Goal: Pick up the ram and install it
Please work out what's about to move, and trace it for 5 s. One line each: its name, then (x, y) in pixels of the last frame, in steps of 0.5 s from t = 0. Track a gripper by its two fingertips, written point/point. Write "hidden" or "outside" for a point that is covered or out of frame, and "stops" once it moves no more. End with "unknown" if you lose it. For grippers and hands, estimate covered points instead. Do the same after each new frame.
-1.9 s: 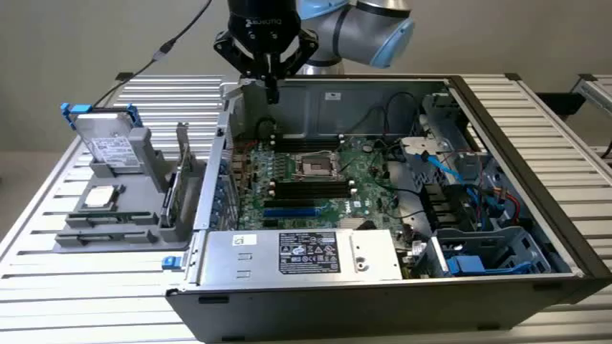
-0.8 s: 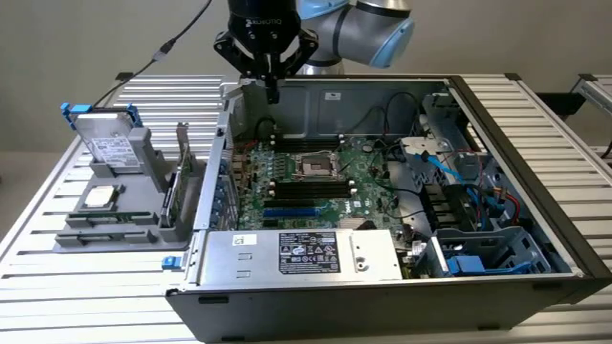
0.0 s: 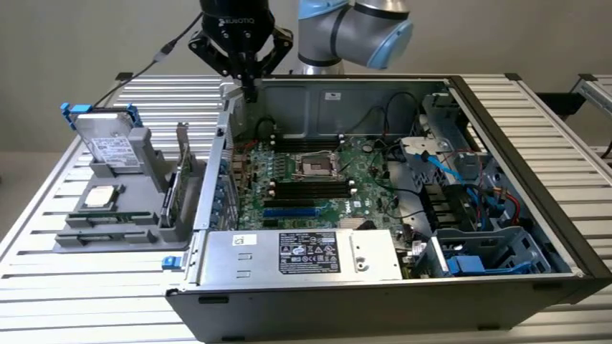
gripper: (251, 98)/(251, 98) (235, 98)/(235, 98) (220, 100)/(220, 100) (203, 102)/(203, 102) (186, 104)/(186, 104) (169, 106)/(169, 106) (152, 109)/(151, 109) (136, 113)/(136, 113) (120, 116)/(120, 116) (103, 119)/(103, 119) (89, 124)/(88, 124)

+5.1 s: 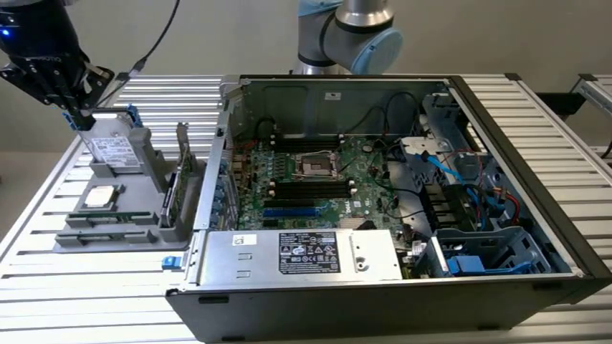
gripper: (86, 125)/(86, 125) (83, 129)/(83, 129) (76, 137)/(76, 137) (70, 144)/(70, 144) stops

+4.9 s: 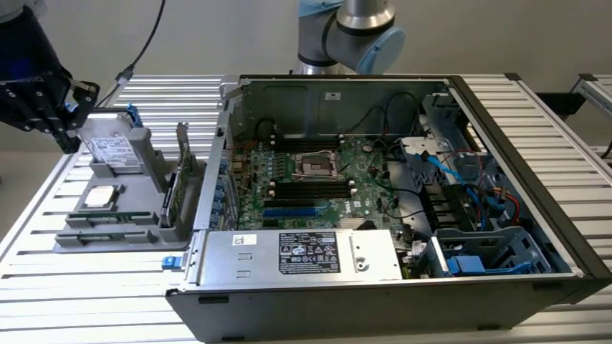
gripper: (73, 147)/(73, 147) (74, 148)/(73, 148) (74, 150)/(74, 150) (75, 152)/(74, 152) (75, 155)/(75, 155) (76, 158)/(76, 158) (78, 161)/(78, 161) (80, 165)/(79, 165) (81, 168)/(81, 168) (83, 171)/(82, 171) (83, 172)/(83, 173)

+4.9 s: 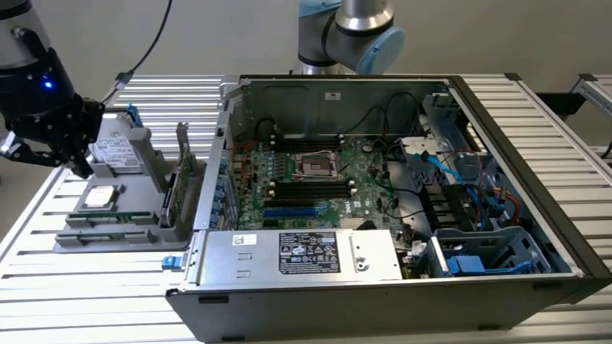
gripper: (83, 172)/(83, 172) (83, 173)/(83, 173) (84, 173)/(84, 173) (84, 173)/(84, 174) (84, 174)/(84, 174) (84, 174)/(84, 174) (84, 174)/(84, 174) (88, 170)/(82, 180) (90, 172)/(83, 186) (92, 178)/(84, 192) (93, 183)/(87, 197)

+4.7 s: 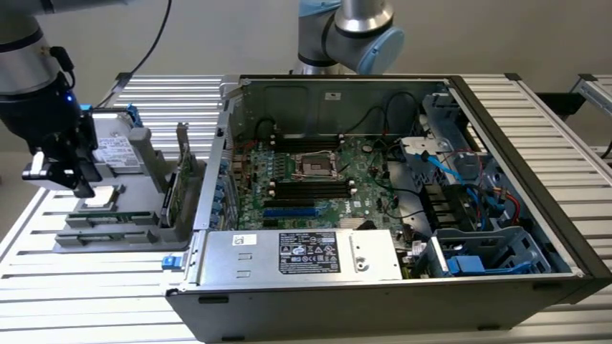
gripper: (92, 180)/(85, 194) (94, 185)/(87, 199) (94, 189)/(87, 203) (95, 194)/(89, 208) (96, 201)/(90, 214) (97, 207)/(92, 221) (99, 214)/(93, 228) (104, 219)/(99, 234) (108, 223)/(104, 237) (111, 226)/(106, 240) (113, 229)/(109, 243)

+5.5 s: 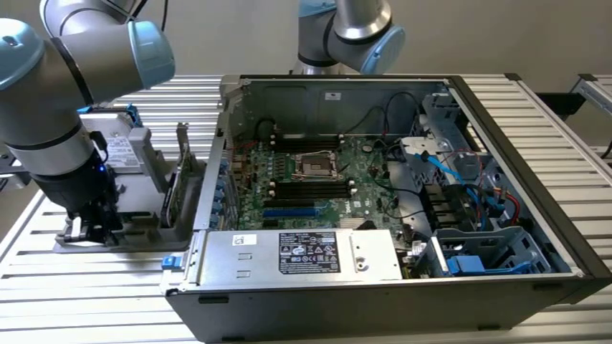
green RAM stick: (104, 237) (104, 237) (104, 237) (104, 237) (104, 237) (104, 237) (104, 236) (104, 234) (104, 232) (103, 229) (101, 225)
gripper: (114, 230)/(109, 244) (114, 230)/(110, 244) (113, 233)/(111, 241) (112, 236)/(111, 239) (112, 236)/(112, 238) (112, 236)/(112, 238) (112, 235)/(111, 237) (111, 234)/(110, 236) (111, 232)/(110, 234) (109, 230)/(108, 231) (108, 227)/(107, 229)

